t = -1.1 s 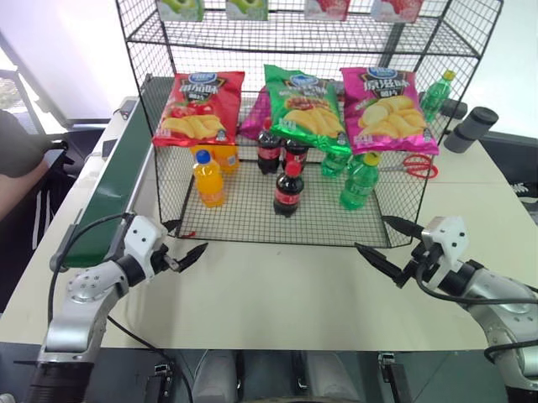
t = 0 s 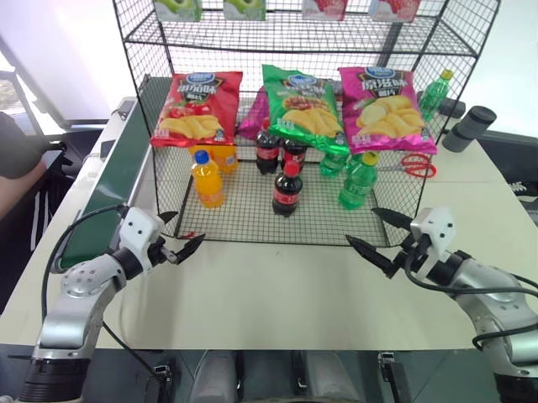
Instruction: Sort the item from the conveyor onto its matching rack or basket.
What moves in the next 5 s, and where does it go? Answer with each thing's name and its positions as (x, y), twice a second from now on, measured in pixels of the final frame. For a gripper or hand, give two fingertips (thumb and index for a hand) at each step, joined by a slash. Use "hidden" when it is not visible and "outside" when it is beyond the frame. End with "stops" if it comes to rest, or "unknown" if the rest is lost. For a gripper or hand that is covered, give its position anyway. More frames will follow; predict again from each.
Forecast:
cola bottle with red cap: (288, 190) (288, 190) (288, 190) (182, 135) (49, 66) (83, 52) (147, 73) (140, 84) (130, 95) (121, 111) (110, 131)
left gripper: (206, 233)/(179, 212) (206, 233)/(178, 212) (206, 232)/(178, 211) (208, 232)/(180, 212) (210, 234)/(182, 214) (173, 218)/(140, 206) (120, 194)/(78, 195) (126, 191)/(84, 193) (130, 190)/(89, 190) stops
right gripper: (345, 235)/(371, 209) (345, 238)/(370, 211) (342, 237)/(367, 211) (342, 238)/(367, 212) (343, 239)/(368, 214) (334, 235)/(360, 209) (324, 228)/(350, 201) (300, 227)/(325, 200) (282, 228)/(308, 201) (280, 232)/(304, 203) (279, 233)/(303, 205)
human hand: outside (67, 154)/(79, 172) (280, 157)/(308, 157) outside outside outside (124, 44)/(145, 35) outside outside outside outside

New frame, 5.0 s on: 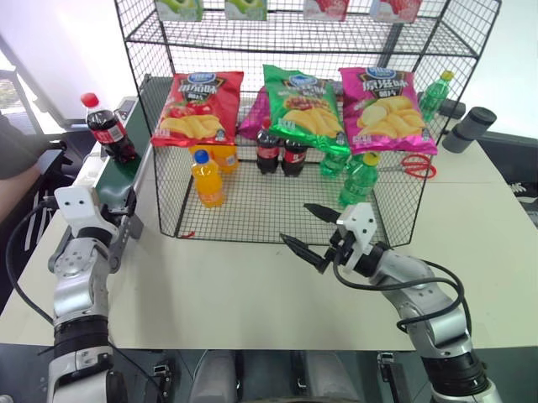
cola bottle with red cap: (110, 131) (98, 156) (113, 177) (168, 188) (223, 199) (268, 211) (286, 217) (292, 203) (291, 187) stops
left gripper: (132, 186)/(92, 187) (122, 183)/(88, 186) (137, 188)/(108, 187) (190, 205)/(164, 194) (243, 223)/(221, 201) (286, 238)/(268, 209) (292, 251)/(280, 218) (261, 246)/(243, 216) (238, 235)/(215, 210) stops
right gripper: (279, 233)/(303, 205) (278, 235)/(301, 206) (276, 237)/(298, 207) (271, 238)/(291, 206) (267, 240)/(284, 205) (266, 239)/(283, 206) (270, 232)/(288, 205) (277, 213)/(297, 191) (276, 191)/(302, 179) (288, 201)/(320, 186) (336, 232)/(363, 208)

